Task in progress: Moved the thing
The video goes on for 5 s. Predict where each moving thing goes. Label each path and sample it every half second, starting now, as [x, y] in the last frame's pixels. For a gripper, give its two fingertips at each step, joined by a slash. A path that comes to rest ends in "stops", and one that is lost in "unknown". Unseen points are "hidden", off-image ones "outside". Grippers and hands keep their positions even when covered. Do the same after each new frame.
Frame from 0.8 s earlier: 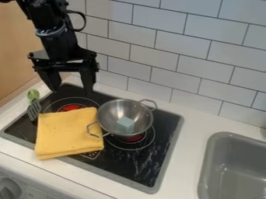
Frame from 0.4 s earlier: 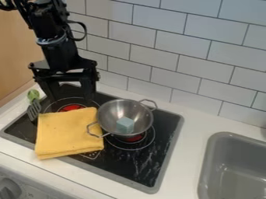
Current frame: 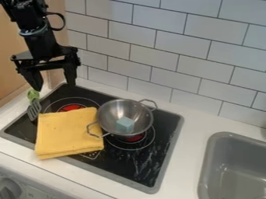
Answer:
green-handled slotted spatula: [34, 105] [34, 105] [34, 105] [35, 99] [37, 94] [41, 78] [62, 65] [117, 81] [158, 112] [169, 140] [179, 163]
black robot gripper: [39, 91]/[72, 87] [32, 96]/[64, 90] [25, 102]/[55, 94] [29, 99]/[53, 93] [33, 96]/[50, 93] [37, 81]/[53, 79] [58, 65]/[76, 65] [113, 79]/[133, 81] [154, 108]/[176, 112] [166, 136]/[187, 141] [176, 158]/[197, 166]

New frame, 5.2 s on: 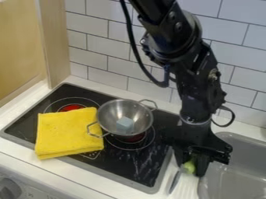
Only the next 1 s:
green-handled slotted spatula: [183, 172] [188, 176] [194, 179]
black robot gripper: [181, 167]/[200, 176] [178, 148]/[207, 158] [175, 129]/[213, 140]

